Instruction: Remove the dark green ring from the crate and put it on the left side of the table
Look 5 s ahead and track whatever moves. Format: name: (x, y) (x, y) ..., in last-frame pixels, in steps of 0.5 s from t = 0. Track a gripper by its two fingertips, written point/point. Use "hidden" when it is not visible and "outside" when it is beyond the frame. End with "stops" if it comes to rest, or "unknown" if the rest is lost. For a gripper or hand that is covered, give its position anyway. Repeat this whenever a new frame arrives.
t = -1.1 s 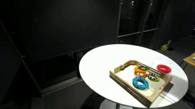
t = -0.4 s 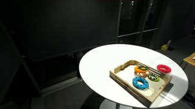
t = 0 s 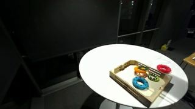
dark green ring: (143, 68) (143, 68) (143, 68) (143, 68) (143, 68) (143, 68) (143, 68) (143, 68) (143, 68) (141, 68) (142, 64)
gripper: outside/(191, 38) (176, 39)/(169, 43) (161, 48)/(153, 50) (157, 52)/(149, 54) (157, 54)/(149, 56) (153, 61)/(145, 64) (149, 65)/(141, 68) (146, 66)/(138, 69) (145, 67)/(137, 69) (143, 67)/(137, 69) (143, 64)/(137, 65)

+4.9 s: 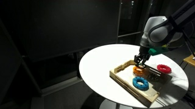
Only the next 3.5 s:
dark green ring: (140, 66) (146, 59) (155, 59) (159, 63) (152, 66) stops
gripper: (142, 65)/(137, 67) (147, 59)/(141, 60) (156, 59)/(150, 59) (162, 63)/(155, 63) (165, 63)/(155, 64) (166, 62)/(157, 63) (168, 56)/(159, 58) (168, 50)/(159, 52)

